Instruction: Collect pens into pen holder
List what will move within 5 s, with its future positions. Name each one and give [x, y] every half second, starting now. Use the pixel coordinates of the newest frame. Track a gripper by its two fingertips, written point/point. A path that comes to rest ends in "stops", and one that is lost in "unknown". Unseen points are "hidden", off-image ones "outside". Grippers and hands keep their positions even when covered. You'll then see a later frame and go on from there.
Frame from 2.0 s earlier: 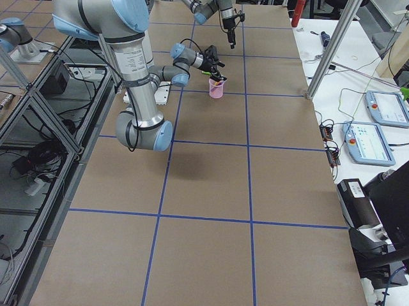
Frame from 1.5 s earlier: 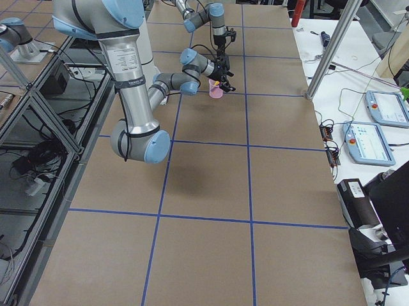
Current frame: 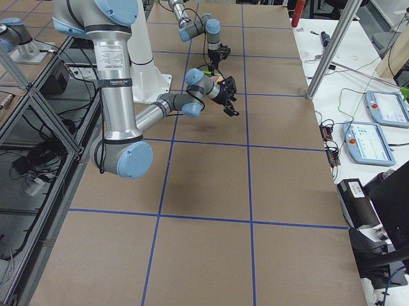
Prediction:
green highlighter pen: [212, 74] [212, 74] [212, 74] [212, 74] [212, 74] [213, 72] [216, 65] [220, 59] [221, 58] [220, 64] [219, 70]
robot's left gripper: [216, 70]/[212, 76] [216, 72]/[213, 77] [216, 73]/[213, 77] [216, 73]/[213, 77] [216, 74]/[213, 77] [215, 75]/[214, 76] [216, 71]/[215, 72] [221, 59]/[220, 60] [227, 57]/[226, 57] [223, 62]/[222, 63] [223, 68]/[222, 69]

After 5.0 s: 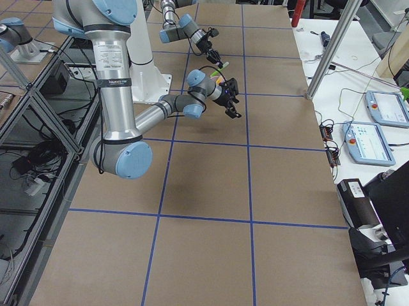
green highlighter pen: [219, 69] [219, 71] [220, 73] [220, 75] [219, 79] [218, 82] stops
robot's left gripper: [223, 68]/[222, 69] [223, 71]/[223, 72] [224, 73]/[223, 73] [224, 73]/[223, 74] [224, 69]/[220, 73] [234, 58]/[229, 62] [252, 33]/[249, 38] [251, 10]/[248, 17] [242, 4]/[242, 9] [235, 4]/[234, 8] [235, 2]/[235, 7]
robot's right gripper: [238, 103]/[240, 116] [238, 104]/[240, 117] [238, 104]/[240, 117] [238, 104]/[240, 118] [238, 104]/[240, 118] [246, 113]/[248, 126] [260, 139]/[265, 153] [260, 171]/[266, 190] [253, 189]/[258, 210] stops

